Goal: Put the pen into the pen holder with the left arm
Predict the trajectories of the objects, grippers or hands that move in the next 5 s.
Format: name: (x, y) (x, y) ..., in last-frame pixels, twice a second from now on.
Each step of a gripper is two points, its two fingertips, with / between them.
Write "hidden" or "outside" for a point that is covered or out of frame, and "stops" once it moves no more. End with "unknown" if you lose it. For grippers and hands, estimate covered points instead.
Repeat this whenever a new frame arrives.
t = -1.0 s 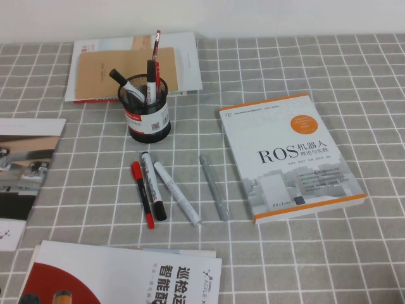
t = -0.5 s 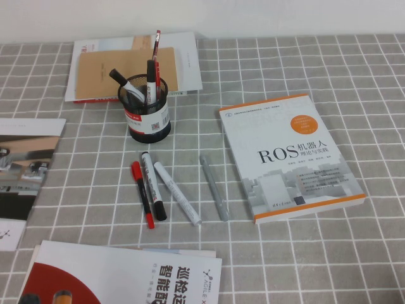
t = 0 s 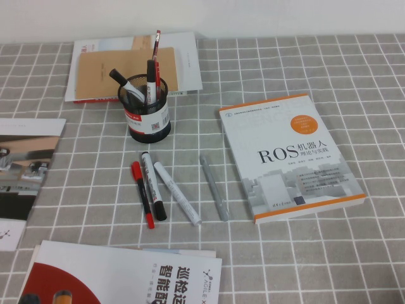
red and black pen: (143, 194) (143, 194) (143, 194) (143, 194) (143, 194) (143, 194) (143, 194) (143, 194) (143, 194) (141, 195) (139, 175)
black robot gripper: outside outside outside outside outside (25, 225)/(54, 228) (63, 210)/(91, 215) (127, 185)/(152, 193) (124, 195)/(151, 194) (127, 200)/(149, 198) (130, 181)/(144, 180)

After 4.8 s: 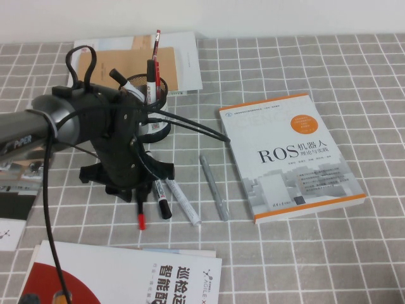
red and black pen: (139, 196) (139, 143) (138, 90) (138, 49) (140, 53) (142, 71) (145, 100) stops
black robot gripper: (130, 201)/(144, 200) (130, 150)/(144, 149) (131, 99)/(143, 99) (132, 58)/(144, 58) (135, 59)/(147, 59) (134, 64)/(150, 64) (112, 55)/(142, 55) (50, 89)/(79, 87) (22, 177)/(37, 177) (5, 224)/(15, 225) outside

